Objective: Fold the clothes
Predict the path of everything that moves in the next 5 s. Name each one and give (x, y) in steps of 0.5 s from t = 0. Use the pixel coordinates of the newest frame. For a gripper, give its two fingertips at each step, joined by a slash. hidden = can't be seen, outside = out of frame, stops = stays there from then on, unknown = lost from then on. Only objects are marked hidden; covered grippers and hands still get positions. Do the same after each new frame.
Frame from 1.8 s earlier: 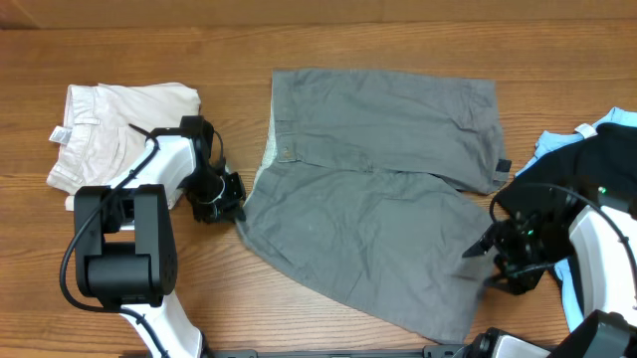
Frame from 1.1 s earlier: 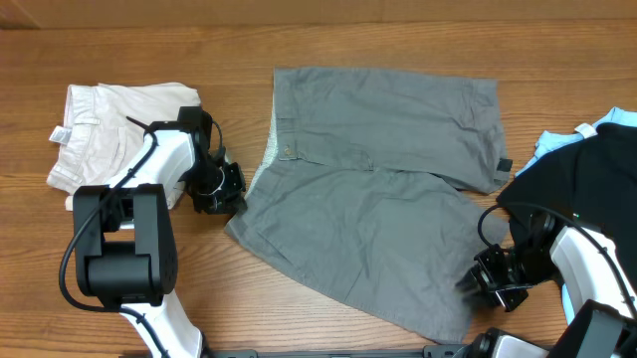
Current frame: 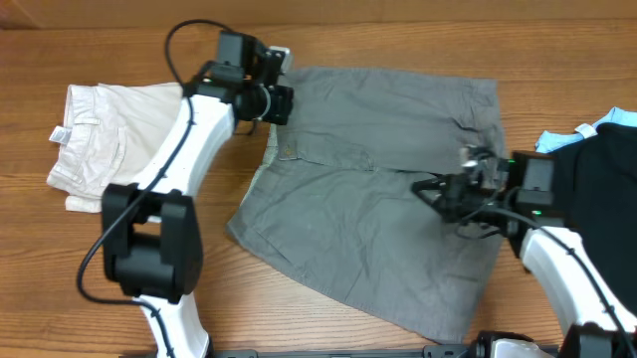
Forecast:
gray shorts: (376, 192) (373, 191) (350, 182) (324, 173) stops
robot's left gripper: (291, 105)/(291, 105) (289, 124)/(289, 124) (238, 120)/(238, 120) (218, 86)/(234, 84) (178, 52)/(211, 50) (179, 157)/(220, 152) (202, 232)/(235, 224) (183, 251)/(219, 237) (185, 257)/(222, 243) (167, 252)/(210, 230) (182, 252)/(218, 231)
robot's right gripper: (412, 188)/(413, 189) (443, 144)/(446, 145) (468, 165)/(474, 168) (446, 202)/(458, 207) (431, 240)/(453, 249) (409, 296)/(440, 315) (407, 303)/(429, 319) (409, 296)/(428, 313) (420, 298)/(422, 300) (426, 287)/(427, 287) (424, 276)/(424, 277)

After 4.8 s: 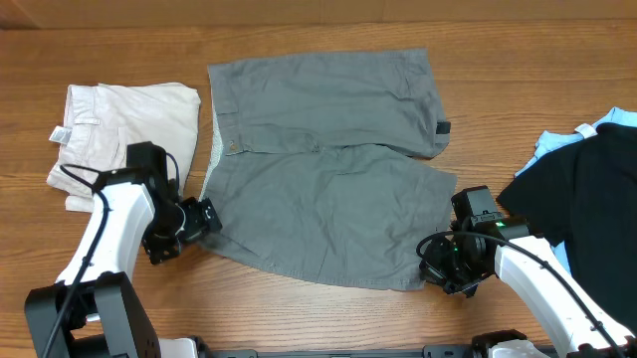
gray shorts: (325, 168) (325, 168) (322, 169) (334, 156) (343, 171) (352, 151) (347, 140) stops
robot's left gripper: (178, 254)/(218, 232) (185, 251)/(212, 234) (202, 256)/(203, 256) (227, 240)/(227, 240) (229, 262)/(229, 262) (224, 214)/(224, 214) (213, 165)/(213, 165) (204, 149)/(211, 146) (190, 137)/(199, 133) (194, 135)/(220, 124) (229, 189)/(251, 180)
robot's right gripper: (424, 278)/(424, 278) (424, 276)/(424, 276) (425, 266)/(425, 266) (476, 220)/(476, 220) (511, 223)/(512, 223) (477, 112)/(477, 112) (450, 72)/(450, 73) (441, 66)/(442, 66) (437, 72)/(442, 76) (454, 103)/(476, 120) (446, 163)/(468, 178)

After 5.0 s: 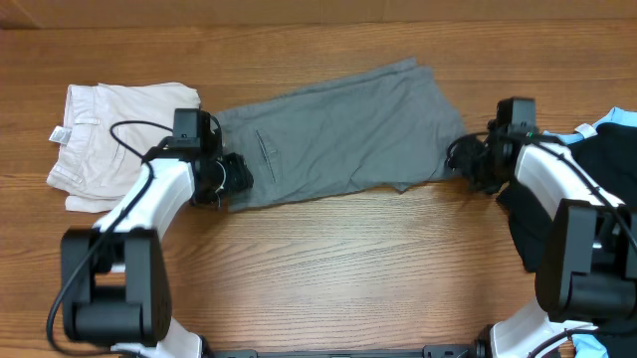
gray shorts: (345, 139) (346, 141) (354, 154) (356, 154) stops
robot's left gripper: (229, 189)/(251, 180) (237, 192)/(237, 192) (200, 179)/(230, 170) (225, 141)/(253, 138) (275, 149)/(285, 151) (234, 158)/(257, 160) (236, 164)/(263, 158) (197, 180)/(236, 161) (220, 179)/(252, 155) (240, 171)/(265, 156) (234, 181)/(260, 164)
robot's right gripper: (446, 163)/(468, 178) (467, 188)/(468, 188) (489, 200)/(510, 216) (486, 142)/(495, 148) (418, 130)/(420, 131) (455, 113)/(458, 117) (454, 122)/(462, 130) (406, 172)/(414, 174) (409, 182)/(413, 184) stops

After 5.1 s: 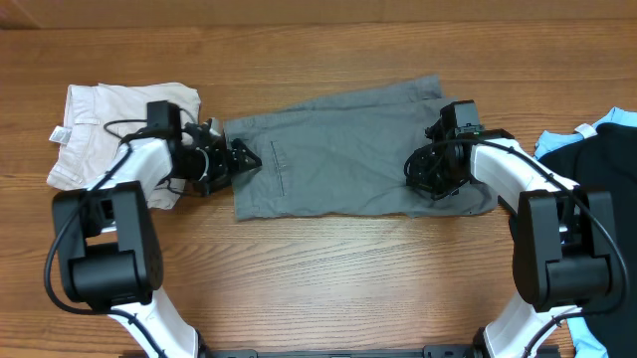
gray shorts: (360, 153) (361, 153) (351, 159) (320, 169) (291, 164) (285, 165) (288, 168) (289, 166) (304, 167) (309, 170) (310, 171)
robot's left gripper: (232, 180)/(258, 163) (244, 176)/(264, 165) (251, 188)/(252, 188) (174, 149)/(175, 149) (241, 117)/(242, 117) (305, 150)/(311, 150) (267, 126)/(319, 127) (206, 129)/(256, 123) (232, 176)/(269, 173) (244, 194)/(280, 189) (242, 193)/(276, 181)
robot's right gripper: (409, 182)/(413, 183) (409, 182)/(413, 183) (410, 183)/(413, 184) (423, 187)/(427, 189) (430, 183)/(434, 184) (430, 184)/(434, 185) (423, 169)/(430, 171) (318, 147)/(325, 145) (367, 188)/(369, 189) (348, 156)/(351, 156) (357, 203)/(358, 204)

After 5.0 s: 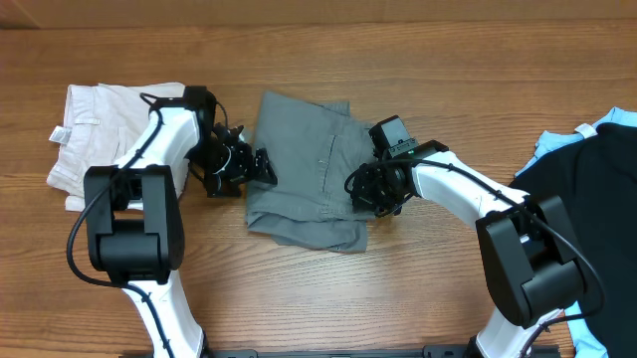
gray shorts: (310, 171) (310, 172) (311, 174) (312, 177) (309, 184) (308, 185) (308, 185) (311, 185) (308, 174) (255, 148) (140, 121)
robot's left gripper: (242, 193)/(276, 181) (250, 175)/(265, 170) (278, 191)/(283, 191) (242, 176)/(254, 176) (232, 137)/(277, 131) (200, 194)/(242, 174) (240, 204)/(266, 181) (278, 206)/(300, 192) (292, 209)/(292, 209) (227, 98)/(227, 97) (98, 98)/(98, 97)
robot's right gripper: (357, 204)/(358, 204) (369, 162)/(370, 163) (356, 135)/(358, 135) (367, 188)/(367, 188) (351, 199)/(354, 200) (335, 187)/(337, 188) (336, 199)/(336, 199) (336, 199)/(336, 199) (353, 211)/(353, 211) (383, 169)/(384, 169) (388, 180)/(389, 180)

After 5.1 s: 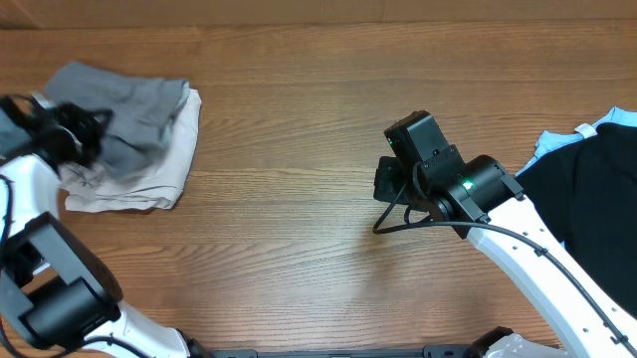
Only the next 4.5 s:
gray shorts: (117, 115) (126, 121) (125, 123) (120, 132) (117, 139) stops
robot's left gripper: (114, 117)/(115, 116) (139, 149)/(139, 146) (115, 123)/(114, 91) (98, 142)/(114, 116) (129, 168)/(129, 168) (134, 157)/(139, 153) (150, 167)/(211, 174) (144, 183)/(208, 189) stops
robot's right gripper: (388, 180)/(389, 180) (389, 181)/(389, 181) (389, 182)/(390, 182) (388, 180)/(389, 180) (386, 178)/(387, 178) (389, 179)/(390, 179) (421, 161)/(465, 155) (452, 210)/(515, 197) (472, 195)/(538, 189) (514, 174)/(575, 187)

